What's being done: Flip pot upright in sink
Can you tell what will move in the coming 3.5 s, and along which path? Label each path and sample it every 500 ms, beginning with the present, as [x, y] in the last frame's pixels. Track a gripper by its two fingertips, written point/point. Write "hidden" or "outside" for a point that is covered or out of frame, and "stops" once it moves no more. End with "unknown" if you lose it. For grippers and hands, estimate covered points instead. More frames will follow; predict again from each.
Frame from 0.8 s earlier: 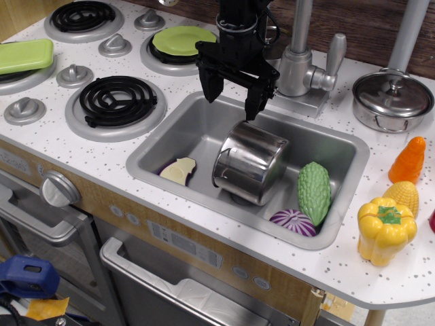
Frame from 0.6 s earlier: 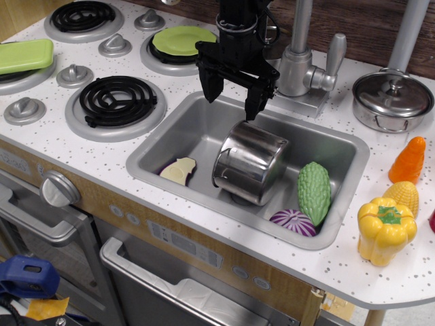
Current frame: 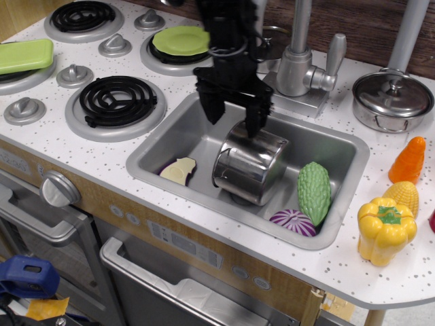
stainless steel pot: [251, 163] [251, 163] [251, 163] [250, 166] [242, 177] [229, 167] [203, 144] [237, 134]
black robot gripper: [213, 124]/[252, 137] [210, 129]/[248, 130] [222, 147]/[257, 137] [234, 152]/[262, 140] [253, 149]/[262, 147] [253, 142]/[259, 141] [234, 125]/[241, 125] [269, 111]/[276, 113]

